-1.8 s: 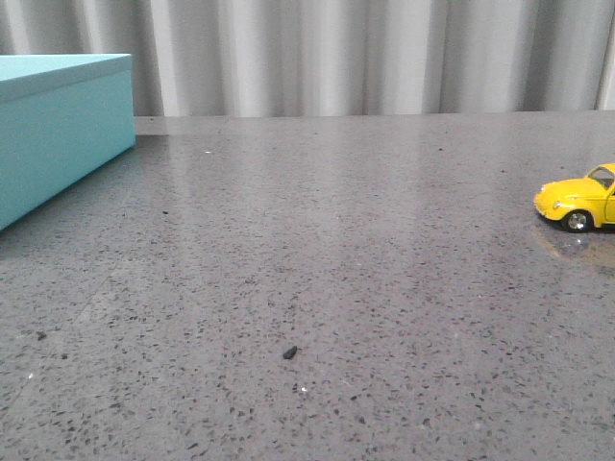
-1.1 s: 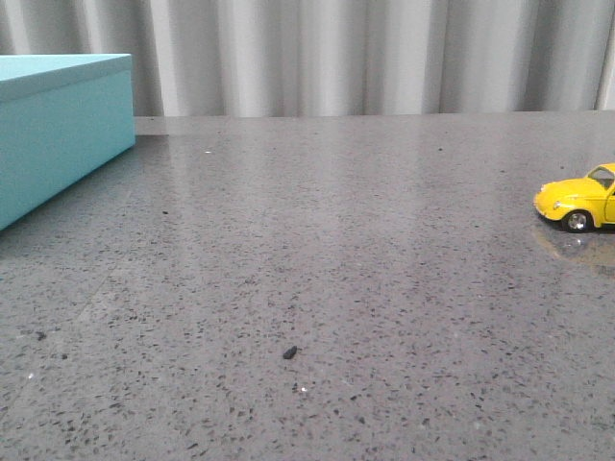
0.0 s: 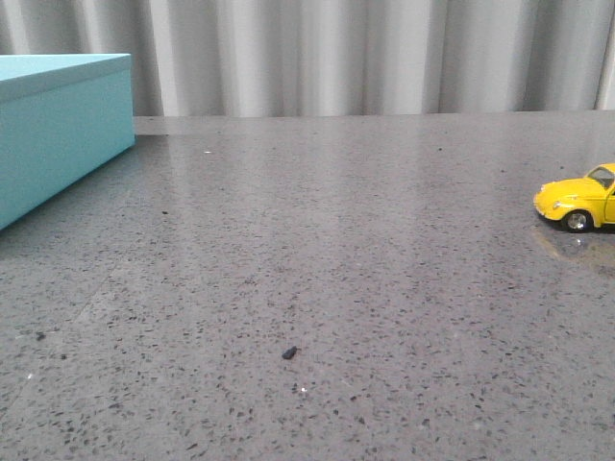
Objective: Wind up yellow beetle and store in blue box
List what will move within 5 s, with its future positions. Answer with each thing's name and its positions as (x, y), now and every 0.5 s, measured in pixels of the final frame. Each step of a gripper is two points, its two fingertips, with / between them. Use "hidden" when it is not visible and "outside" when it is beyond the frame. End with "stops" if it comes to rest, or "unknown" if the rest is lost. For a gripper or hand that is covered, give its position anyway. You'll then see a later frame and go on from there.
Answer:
yellow toy beetle car: (582, 199) (582, 199) (582, 199) (582, 199) (582, 199) (582, 199) (582, 199) (582, 199) (582, 199) (577, 198) (597, 199)
robot's right gripper: outside outside outside outside outside outside outside (589, 101)/(589, 101) (568, 154)/(568, 154) (568, 165)/(568, 165) (594, 169)/(594, 169)

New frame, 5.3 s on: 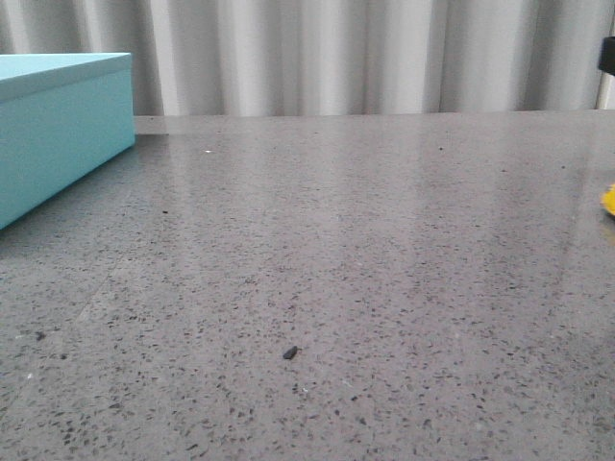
yellow toy beetle car: (609, 200) hidden (588, 202) (313, 193) (111, 190) stops
robot's left gripper: outside outside outside outside outside outside outside outside (78, 51)/(87, 75) (126, 118)/(121, 152) (148, 134)/(140, 173)

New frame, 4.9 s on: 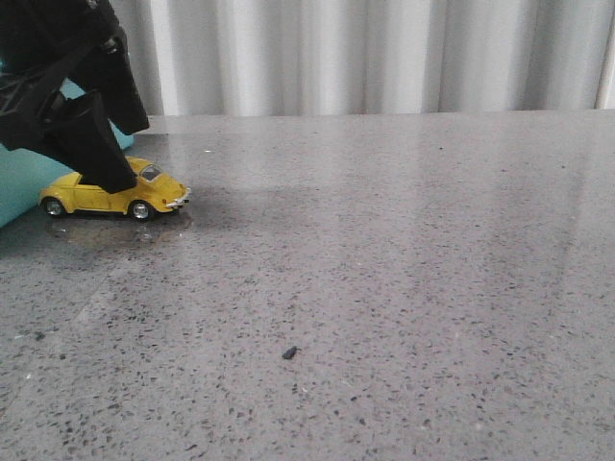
yellow toy beetle car: (114, 190) (114, 190) (121, 178) (129, 162) (137, 146) hidden hidden hidden hidden hidden hidden
robot's left gripper: (148, 136)/(141, 174) (143, 156)/(133, 194) (145, 170)/(134, 208) (145, 173)/(137, 199) (160, 131)/(155, 152) outside outside outside outside outside outside

